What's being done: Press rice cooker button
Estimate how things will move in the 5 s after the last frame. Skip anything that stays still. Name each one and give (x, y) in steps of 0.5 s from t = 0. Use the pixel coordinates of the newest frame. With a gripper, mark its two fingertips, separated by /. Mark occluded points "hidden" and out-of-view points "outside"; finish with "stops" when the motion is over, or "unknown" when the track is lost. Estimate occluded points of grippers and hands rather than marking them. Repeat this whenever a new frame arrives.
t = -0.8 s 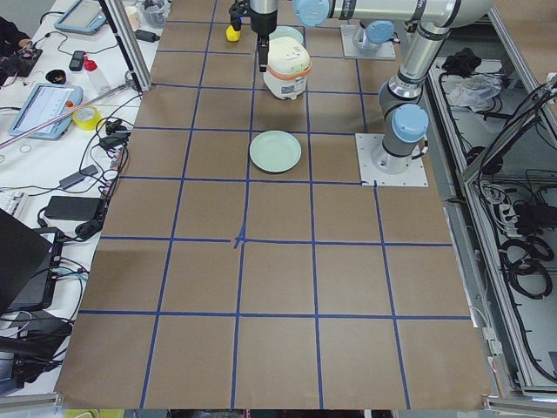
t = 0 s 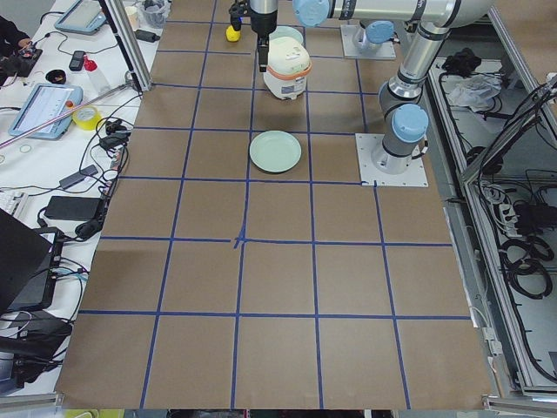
right gripper: outside outside outside outside outside (275, 21)/(275, 19) (276, 28)/(276, 26) (276, 35)/(276, 34) (277, 40)/(277, 38) stops

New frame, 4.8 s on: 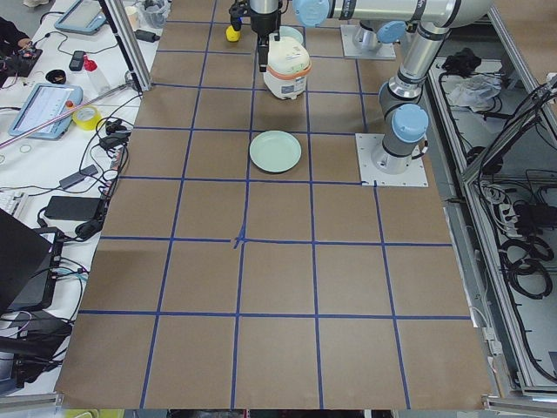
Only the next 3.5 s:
white rice cooker lid: (288, 54) (288, 54) (288, 54) (292, 49) (295, 45) stops
right gripper: (277, 41)/(277, 39) (277, 41)/(277, 39) (277, 40)/(277, 38) (276, 32)/(276, 30) (275, 23)/(275, 21) outside outside outside

